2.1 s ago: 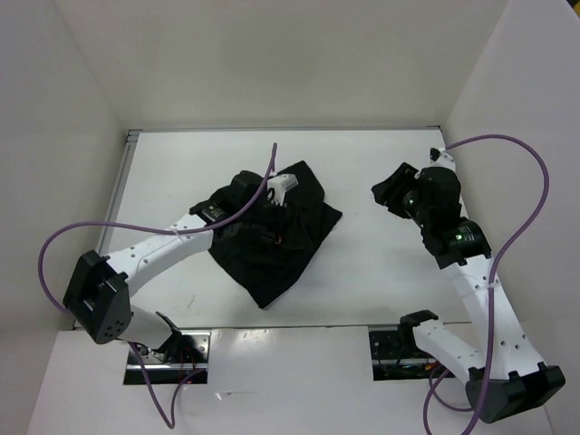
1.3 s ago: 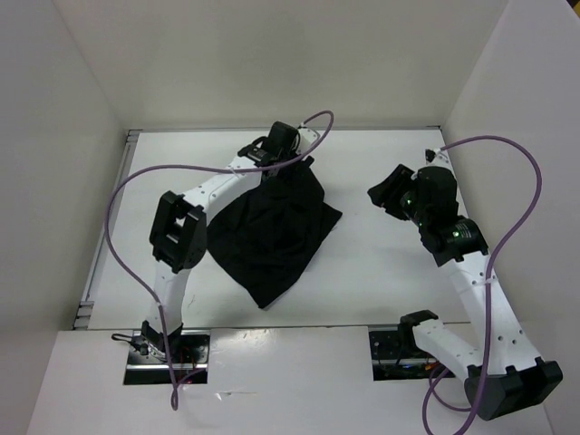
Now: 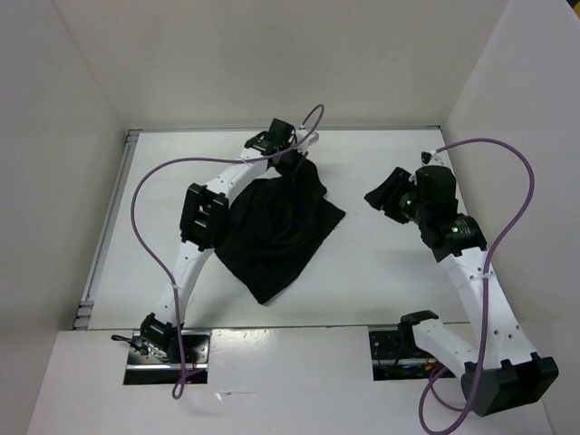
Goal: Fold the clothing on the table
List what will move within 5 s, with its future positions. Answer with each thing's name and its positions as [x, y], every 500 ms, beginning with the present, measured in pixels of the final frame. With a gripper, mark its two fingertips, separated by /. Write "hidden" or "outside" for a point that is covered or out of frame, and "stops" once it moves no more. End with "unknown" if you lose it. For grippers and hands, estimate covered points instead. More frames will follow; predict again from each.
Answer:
black pleated skirt: [272, 230] [306, 195] [283, 208] [255, 225] [257, 228] [263, 228] [326, 210] [319, 216] [297, 222] [318, 257] [325, 268]
robot's left gripper: [300, 178]/[300, 178] [329, 148]/[329, 148] [280, 162]/[281, 162] [239, 190]/[241, 189] [241, 194]/[243, 193] [241, 195]/[243, 193] [234, 177]/[237, 177] [238, 189]/[244, 186] [215, 182]/[223, 178] [220, 194]/[228, 190] [253, 215]/[261, 211]
robot's right gripper: [367, 195]/[380, 203] [368, 201]/[381, 210] [370, 198]/[383, 207] [338, 201]/[348, 207] [303, 196]/[312, 201] [311, 200]/[311, 200] [348, 169]/[348, 169] [321, 182]/[321, 182] [358, 157]/[358, 157] [355, 208]/[355, 208] [354, 206]/[354, 206]

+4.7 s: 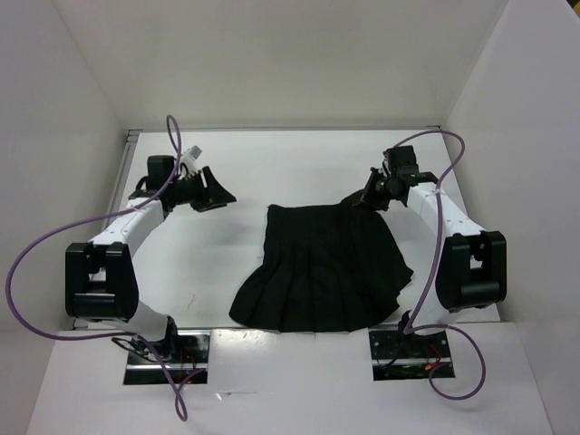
black pleated skirt: [324, 269] [325, 268] [326, 267] [326, 265] [323, 260] [319, 258] [309, 257] [303, 186] [297, 156] [291, 208] [288, 264]
robot's left gripper: [227, 203]/[236, 199] [258, 212]/[266, 208] [272, 216]/[275, 214] [269, 214]/[269, 214] [261, 212]/[261, 212] [256, 211]/[256, 211] [254, 208]/[254, 208] [250, 159]/[250, 159] [233, 98]/[233, 98] [234, 239]/[234, 239] [227, 235]/[227, 235]
robot's right gripper: [355, 205]/[355, 205] [355, 208]/[355, 208] [356, 207]/[356, 207] [369, 192]/[379, 198] [361, 198]/[371, 204] [354, 189]/[363, 195] [342, 198]/[342, 198] [365, 145]/[365, 145] [375, 105]/[375, 105] [346, 247]/[346, 247] [352, 251]/[352, 251]

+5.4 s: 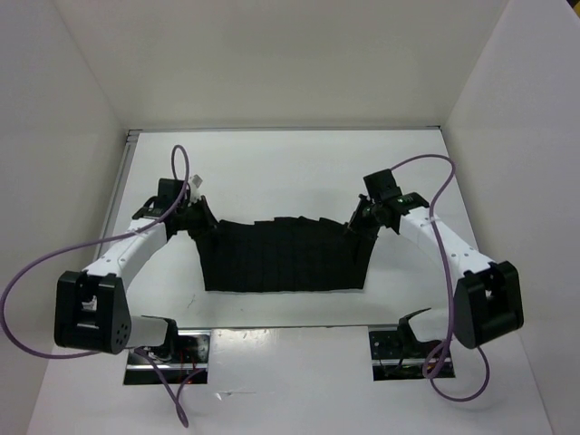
black pleated skirt: [284, 256] [280, 248] [280, 248] [282, 248] [284, 248] [287, 244] [288, 235] [286, 231] [285, 227] [279, 219] [273, 212]
robot's left gripper: [224, 232]/[224, 232] [207, 217]/[222, 209] [197, 247]/[216, 235] [199, 267]/[218, 254] [214, 262]/[220, 258] [221, 243]/[221, 243] [225, 228]/[225, 228] [225, 220]/[225, 220] [228, 219]/[228, 219] [249, 193]/[249, 193] [253, 186]/[253, 186]
robot's right gripper: [347, 234]/[347, 234] [345, 185]/[360, 193] [349, 203]/[366, 210] [350, 209]/[366, 215] [352, 212]/[369, 219] [340, 223]/[345, 225] [291, 249]/[291, 249] [280, 257]/[280, 257] [272, 258]/[272, 258] [253, 245]/[253, 245] [258, 210]/[261, 212]

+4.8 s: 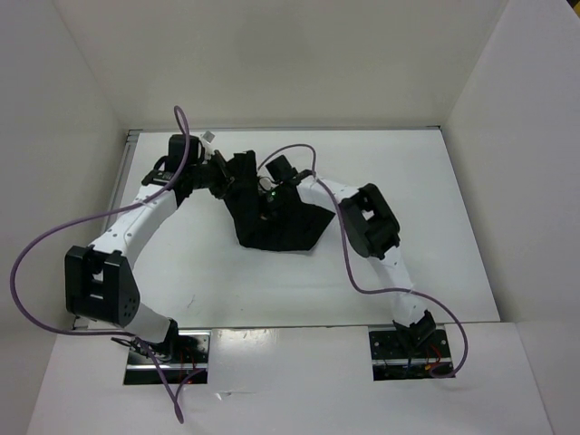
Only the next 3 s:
black pleated skirt: [272, 210] [276, 213] [280, 217] [281, 219] stops
robot's left gripper: [252, 186]/[252, 186] [261, 193]/[261, 193] [279, 204]/[279, 204] [297, 213]/[302, 209] [290, 179]/[302, 169] [270, 212]/[270, 212] [267, 220]/[267, 220]
robot's right gripper: [244, 231]/[244, 232] [313, 196]/[318, 198] [326, 221]/[331, 223] [305, 226]/[308, 227] [326, 215]/[330, 217] [312, 193]/[317, 194] [320, 235]/[324, 237]

